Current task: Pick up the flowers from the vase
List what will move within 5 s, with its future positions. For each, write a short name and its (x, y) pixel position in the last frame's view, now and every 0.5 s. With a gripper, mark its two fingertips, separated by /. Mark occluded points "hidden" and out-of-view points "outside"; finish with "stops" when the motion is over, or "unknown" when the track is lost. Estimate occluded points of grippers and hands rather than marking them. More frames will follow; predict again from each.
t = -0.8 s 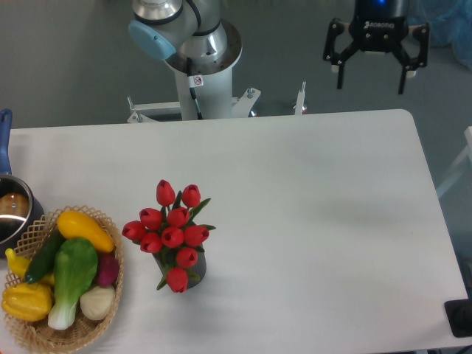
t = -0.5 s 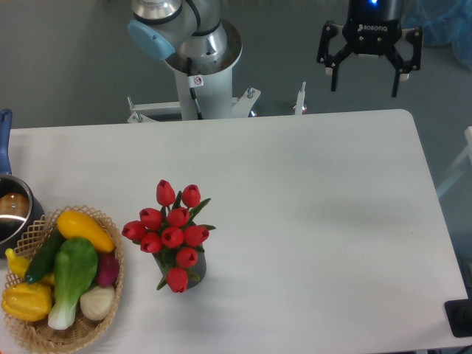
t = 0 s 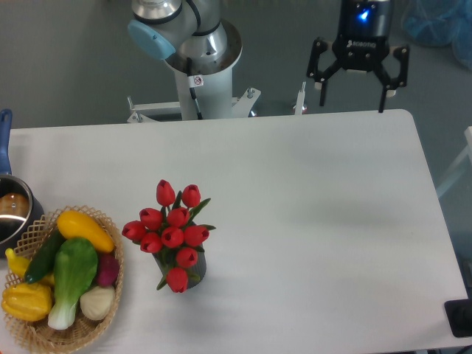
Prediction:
gripper: (374, 116)/(320, 109) (364, 122)/(311, 114) (314, 162)/(268, 145) (283, 191)/(242, 167) (250, 209)/(214, 181) (236, 219)/(201, 188) (227, 236)/(193, 203) (215, 245)/(182, 211) (203, 251)/(172, 216) (192, 254)/(163, 218) (185, 251)/(164, 226)

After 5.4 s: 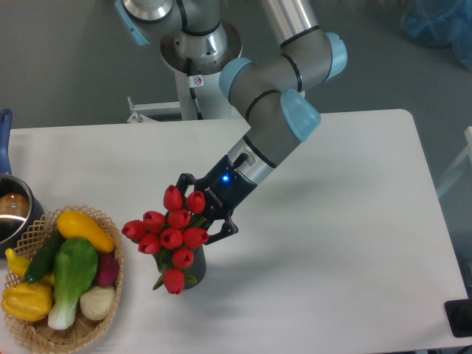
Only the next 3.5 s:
red tulip bouquet: (171, 236) (168, 234) (166, 225) (167, 216) (170, 209) (184, 190) (208, 165) (248, 151)
gripper: (184, 248)/(168, 229) (180, 246)/(164, 226) (176, 240)/(160, 220) (177, 232)/(160, 212) (181, 228)/(162, 208) (193, 211)/(171, 190) (212, 190)/(189, 167) (244, 182)/(218, 160)

